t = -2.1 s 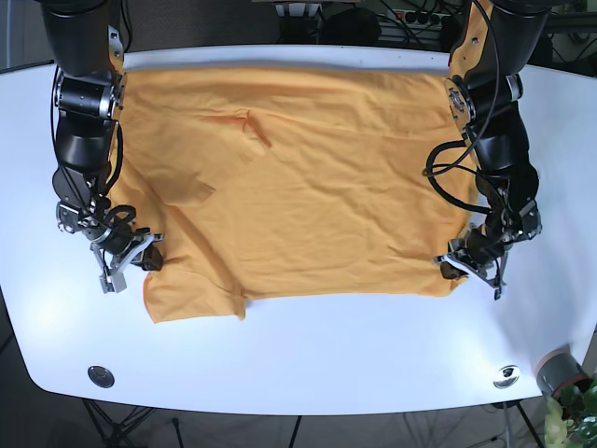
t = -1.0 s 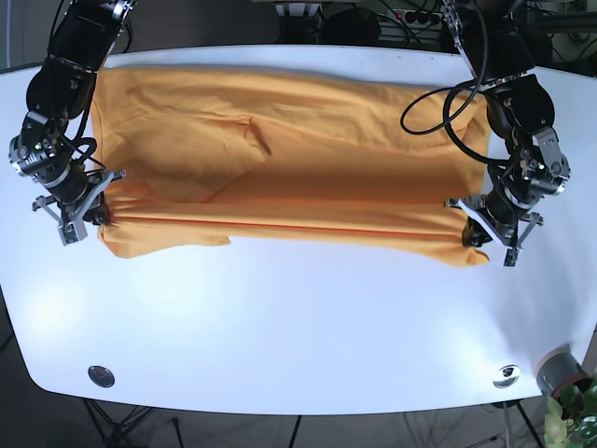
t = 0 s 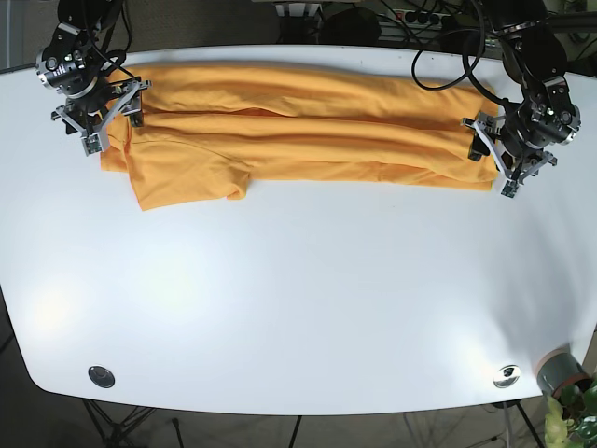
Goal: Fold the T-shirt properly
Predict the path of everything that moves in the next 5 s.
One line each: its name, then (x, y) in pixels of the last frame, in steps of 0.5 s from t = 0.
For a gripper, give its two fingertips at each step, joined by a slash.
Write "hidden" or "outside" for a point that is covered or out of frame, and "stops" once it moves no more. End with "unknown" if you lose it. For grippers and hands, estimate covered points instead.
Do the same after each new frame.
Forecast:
orange T-shirt: (294, 129) (294, 129) (294, 129) (295, 129) (297, 129) (297, 128) (297, 128) (297, 129) (298, 132) (296, 155) (296, 178)
robot's left gripper: (496, 170)/(475, 161) (498, 188)/(471, 177) (474, 165)/(449, 154) (468, 159)/(444, 149) (469, 161)/(445, 152) (472, 162)/(448, 152) (476, 164)/(451, 154) (480, 169)/(456, 159) (480, 168)/(456, 158) (480, 179)/(456, 170) (483, 210)/(459, 203)
robot's right gripper: (138, 127)/(109, 134) (137, 183)/(92, 191) (162, 195)/(124, 198) (162, 193)/(155, 194) (128, 183)/(124, 184) (126, 137)/(122, 137) (134, 117)/(99, 116) (164, 129)/(123, 135) (187, 97)/(148, 107) (178, 140)/(140, 149) (166, 183)/(129, 190)

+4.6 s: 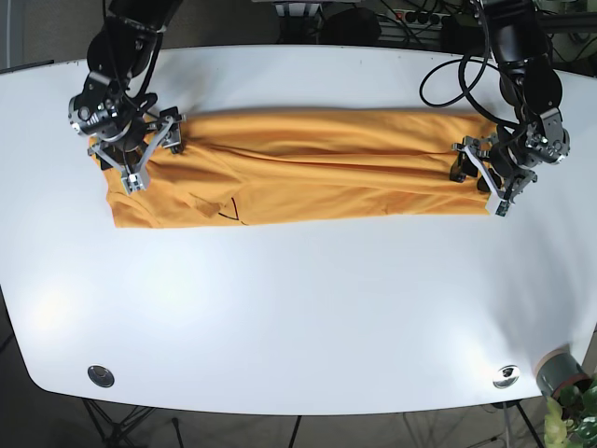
orange T-shirt: (295, 167) (296, 182) (297, 192) (297, 192) (297, 192) (297, 194) (298, 194) (287, 195) (274, 195) (262, 196) (258, 197)
robot's left gripper: (481, 188)/(458, 180) (487, 217)/(463, 209) (545, 226)/(512, 225) (520, 182)/(493, 185) (483, 183)/(460, 184) (481, 190)/(463, 196) (478, 190)/(461, 195) (480, 198)/(468, 207) (464, 210)/(461, 210) (382, 206)/(379, 205) (331, 206)/(328, 204)
robot's right gripper: (172, 156)/(134, 165) (165, 183)/(129, 190) (165, 181)/(128, 188) (167, 182)/(131, 188) (168, 179)/(132, 185) (168, 179)/(132, 185) (172, 177)/(136, 182) (177, 176)/(141, 181) stops

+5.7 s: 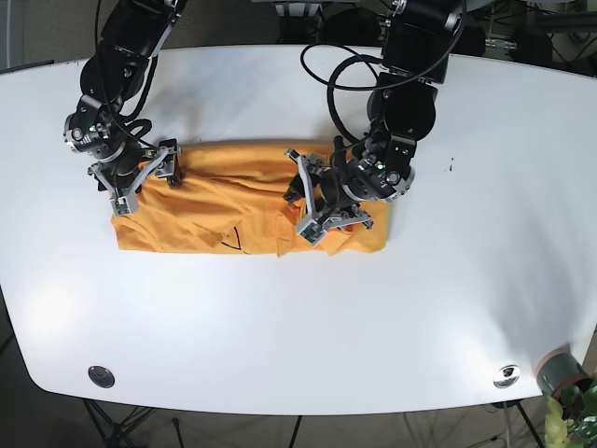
orange T-shirt: (254, 198) (258, 198) (260, 197) (260, 196) (262, 195) (265, 193) (247, 195) (237, 200) (252, 205) (259, 204) (259, 201)
robot's left gripper: (306, 216)/(290, 202) (298, 245)/(273, 222) (393, 226)/(366, 213) (393, 208)/(387, 205) (399, 208)/(395, 206) (394, 202)/(390, 200) (382, 199)/(378, 197) (323, 192)/(319, 190) (308, 186)/(304, 184) stops
robot's right gripper: (179, 177)/(143, 182) (180, 177)/(144, 182) (179, 186)/(144, 190) (126, 209)/(90, 199) (148, 201)/(119, 188) (189, 197)/(163, 192) (158, 199)/(155, 199) (166, 209)/(163, 210) (243, 221)/(239, 223) (278, 206)/(266, 215) (295, 202)/(257, 234)

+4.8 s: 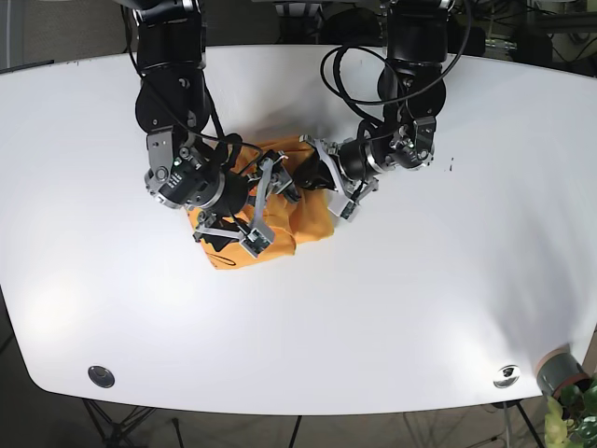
orange T-shirt: (259, 203) (258, 200) (257, 197) (256, 195) (256, 196) (256, 197) (261, 204) (275, 216) (301, 219) (328, 215) (330, 212)
robot's left gripper: (308, 186)/(304, 184) (344, 198)/(340, 195) (440, 194)/(435, 192) (442, 191)/(438, 189) (370, 194)/(362, 187) (281, 180)/(274, 170) (293, 171)/(286, 162) (321, 222)/(313, 214) (368, 257)/(360, 249) (369, 282)/(355, 270) (357, 271)/(312, 257)
robot's right gripper: (294, 200)/(256, 231) (295, 206)/(256, 239) (270, 200)/(253, 212) (333, 210)/(319, 222) (279, 244)/(263, 255) (218, 284)/(214, 286) (228, 266)/(224, 267) (214, 243)/(210, 244) (229, 205)/(226, 206) (271, 176)/(267, 179) (232, 192)/(228, 195)

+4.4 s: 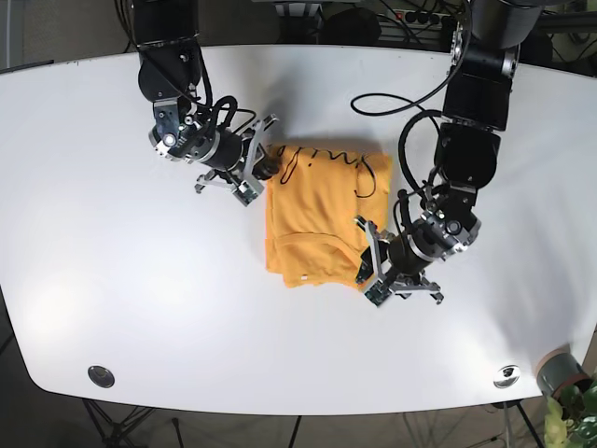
orange T-shirt: (327, 216) (329, 213) (360, 208) (500, 191) (588, 164) stops
navy blue T-shirt: hidden hidden hidden hidden hidden hidden hidden hidden (75, 313) (157, 289) (213, 273)
robot's left gripper: (372, 289)/(363, 280) (367, 277)/(321, 264) (361, 229)/(321, 214) (514, 196)/(479, 185) outside/(575, 164) outside/(579, 218) (536, 251)/(497, 238) (460, 184)/(416, 171) (411, 70)/(363, 59) (395, 22)/(358, 17) (409, 63)/(362, 55)
robot's right gripper: (268, 175)/(264, 177) (242, 189)/(238, 192) (229, 193)/(225, 196) (239, 186)/(235, 188) (241, 182)/(236, 185) (235, 186)/(230, 189) (204, 199)/(199, 201) (168, 153)/(164, 154) (166, 71)/(162, 72) (169, 43)/(165, 44) (167, 83)/(162, 84)

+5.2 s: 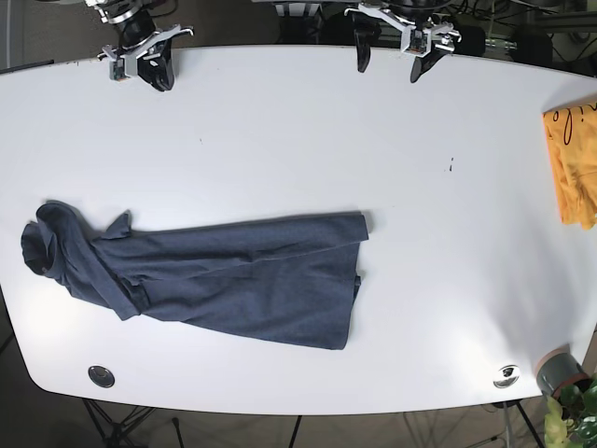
navy blue T-shirt: (213, 273) (213, 273) (213, 273) (213, 273) (213, 273) (219, 263) (225, 247) (223, 248) (222, 249) (229, 258) (260, 304)
robot's left gripper: (411, 73)/(364, 64) (411, 140)/(364, 131) (413, 182)/(366, 174) (409, 174)/(364, 165) (409, 181)/(364, 172) (422, 216)/(376, 212) (418, 244)/(375, 243) (393, 248)/(352, 243) (361, 245)/(356, 244) (393, 264)/(391, 264) (440, 385)/(437, 384)
robot's right gripper: (168, 93)/(163, 94) (173, 143)/(152, 148) (145, 212)/(115, 213) (141, 231)/(110, 230) (127, 229)/(124, 229) (121, 211)/(118, 211) (133, 197)/(129, 198) (131, 197)/(128, 198) (137, 196)/(133, 197) (132, 225)/(129, 226) (114, 308)/(111, 309)

